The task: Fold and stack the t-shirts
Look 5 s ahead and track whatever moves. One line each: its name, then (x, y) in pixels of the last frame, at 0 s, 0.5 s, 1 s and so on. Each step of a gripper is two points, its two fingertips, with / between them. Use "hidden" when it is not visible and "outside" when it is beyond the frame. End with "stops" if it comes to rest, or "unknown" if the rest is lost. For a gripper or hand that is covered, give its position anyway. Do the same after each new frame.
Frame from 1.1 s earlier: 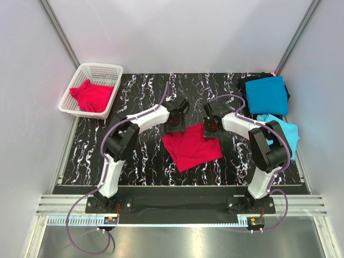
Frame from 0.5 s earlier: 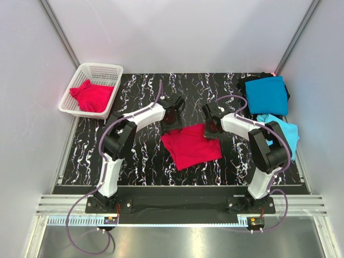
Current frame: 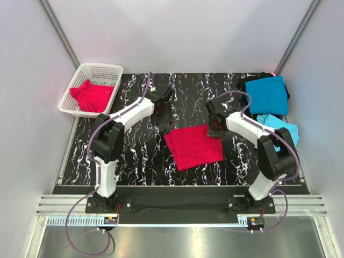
folded red t-shirt: (195, 146) (195, 146) (195, 146) (195, 146) (195, 146) (194, 146) (193, 146) (208, 137) (227, 132) (254, 131) (268, 133)
left gripper: (156, 128)/(172, 127) (160, 132)/(177, 131) (160, 135)/(178, 135) (160, 137)/(177, 137) (159, 137)/(177, 137) (159, 137)/(177, 137) (159, 137)/(177, 137) (159, 137)/(176, 137) (158, 137)/(176, 137) (158, 138)/(175, 138) (157, 140)/(175, 139)
right gripper: (209, 137)/(222, 137) (212, 137)/(228, 139) (213, 136)/(228, 142) (212, 136)/(226, 144) (212, 138)/(226, 147) (209, 141)/(223, 148) (210, 145)/(218, 147) (224, 130)/(232, 132) (236, 122)/(244, 125) (254, 117)/(261, 120) (270, 118)/(277, 121)

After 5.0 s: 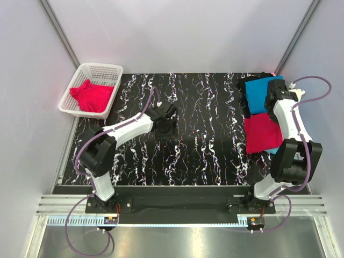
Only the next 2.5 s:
folded red t-shirt: (267, 132) (273, 137) stops
left gripper: (157, 140)/(175, 139) (157, 140)/(174, 140) (155, 140)/(173, 139) (145, 133)/(162, 131) (125, 116)/(141, 110) (118, 99)/(131, 95)
right gripper: (270, 118)/(276, 121) (278, 123)/(283, 126) (276, 123)/(283, 128) (245, 121)/(260, 131) (215, 130)/(229, 135) (207, 130)/(221, 134)

